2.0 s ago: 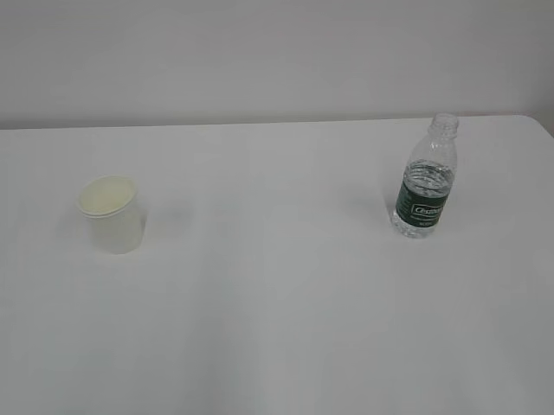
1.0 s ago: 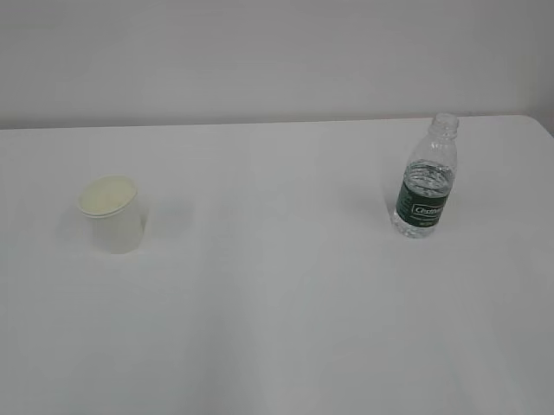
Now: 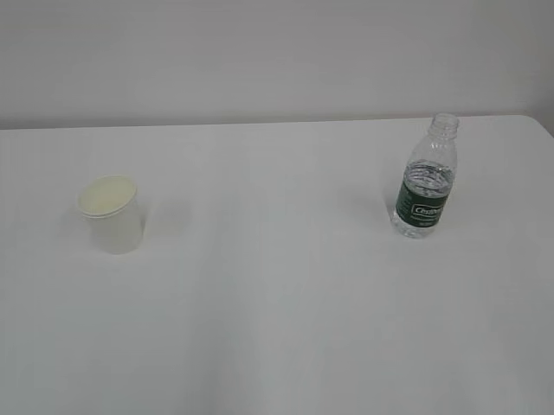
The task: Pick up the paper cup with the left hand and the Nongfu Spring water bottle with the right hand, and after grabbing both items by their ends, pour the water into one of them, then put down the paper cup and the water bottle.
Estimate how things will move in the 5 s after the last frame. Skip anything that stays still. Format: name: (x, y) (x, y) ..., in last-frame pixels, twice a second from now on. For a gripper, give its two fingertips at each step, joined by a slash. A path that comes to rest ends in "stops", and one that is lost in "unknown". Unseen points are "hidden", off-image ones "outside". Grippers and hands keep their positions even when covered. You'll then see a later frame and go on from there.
robot's left gripper: outside outside outside outside outside outside outside outside outside outside/(4, 158) outside/(45, 187)
robot's right gripper: outside outside outside outside outside outside outside outside outside (541, 155)/outside (486, 176)/(536, 167)

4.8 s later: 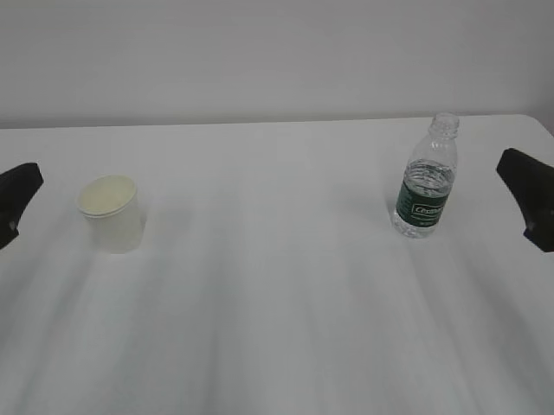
robot's left gripper: outside/(35, 170) (33, 243)/(75, 250) (38, 249)/(78, 256) (40, 251)/(83, 259) (47, 258)/(91, 267) stops
robot's right gripper: (506, 163)/outside (456, 200)/(501, 192) (444, 253)/(493, 242) (423, 245)/(470, 236) (405, 221)/(450, 213) (393, 221)/(436, 214) (393, 200)/(436, 194) (391, 191)/(432, 185) (390, 191)/(430, 185) (393, 190)/(426, 186) (398, 189)/(422, 186)

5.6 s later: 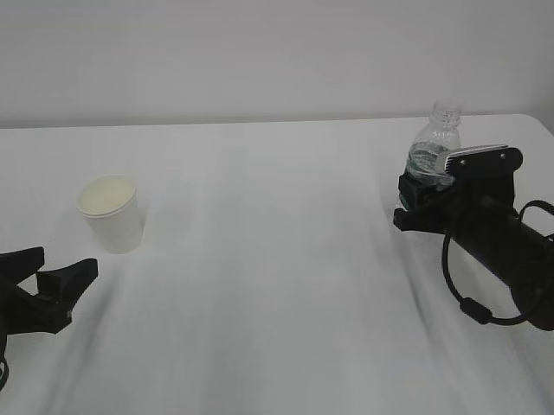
white paper cup: (112, 214) (112, 214) (112, 214) (112, 214) (115, 212) (119, 210) (119, 210) (119, 209) (119, 210) (125, 210) (132, 209)
clear water bottle with green label: (430, 168) (448, 159) (467, 149) (477, 145) stops
robot's left gripper: (48, 258)/(92, 268) (46, 254)/(96, 264) (75, 247)/(123, 257) (82, 237)/(130, 246) (94, 223)/(141, 231) (102, 217)/(147, 225) (109, 214)/(153, 221) (106, 207)/(151, 214) (109, 209)/(152, 214) (112, 209)/(148, 214) (119, 210)/(149, 215)
robot's right gripper: (405, 183)/(430, 178) (429, 175)/(457, 168) (441, 163)/(470, 154) (438, 165)/(468, 155) stops

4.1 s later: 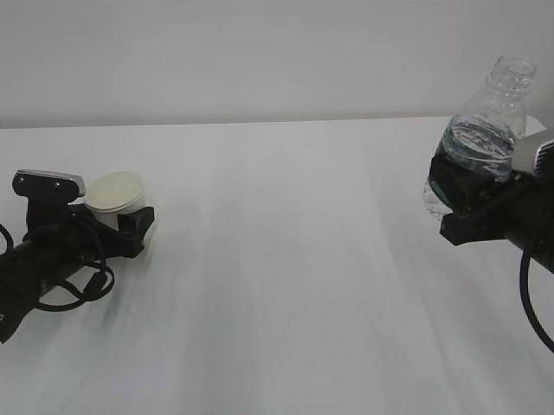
white paper cup: (119, 210) (126, 209) (133, 209) (154, 203) (197, 218) (253, 235) (285, 243) (323, 249) (331, 259) (329, 265) (328, 270)
clear water bottle with green label: (476, 145) (476, 145) (476, 145) (476, 145) (476, 145) (477, 150) (483, 160) (506, 154) (513, 170) (508, 175) (503, 180)
robot's left gripper: (109, 209)/(151, 214) (112, 209)/(148, 214) (122, 210)/(151, 215) (154, 201)/(178, 212) (195, 216)/(213, 233) (273, 226)/(288, 250) (292, 240)/(306, 264) (334, 242)/(349, 268) (339, 255)/(352, 282) (338, 262)/(351, 288) (336, 267)/(349, 294)
robot's right gripper: (437, 165)/(466, 155) (437, 165)/(466, 155) (437, 165)/(466, 155) (437, 165)/(466, 155) (437, 165)/(466, 155) (437, 166)/(466, 156) (442, 181)/(471, 170) (465, 176)/(496, 167) (472, 194)/(504, 187) (473, 204)/(503, 190) (474, 211)/(503, 191)

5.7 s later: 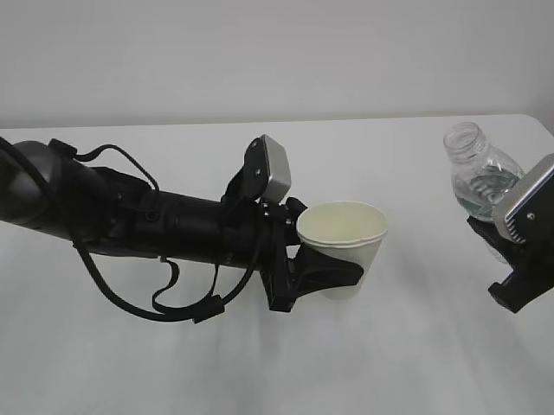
white paper cup: (341, 247) (354, 253) (369, 260) (385, 269) (387, 268) stops
clear water bottle with green label: (495, 192) (494, 196) (493, 200) (490, 204) (489, 206) (489, 205) (489, 203) (491, 194) (492, 186) stops
robot's left gripper: (347, 242)/(358, 272) (366, 260)/(376, 294) (372, 254)/(383, 288) (387, 262)/(399, 297) (391, 264)/(404, 299) stops
robot's right gripper: (476, 223)/(501, 197) (479, 225)/(500, 196) (485, 224)/(504, 194) (487, 225)/(503, 193) (488, 223)/(502, 190) (489, 219)/(501, 185) (490, 213)/(500, 179) (495, 200)/(506, 166) (497, 191)/(507, 157) (498, 186)/(508, 152) (499, 184)/(508, 150)

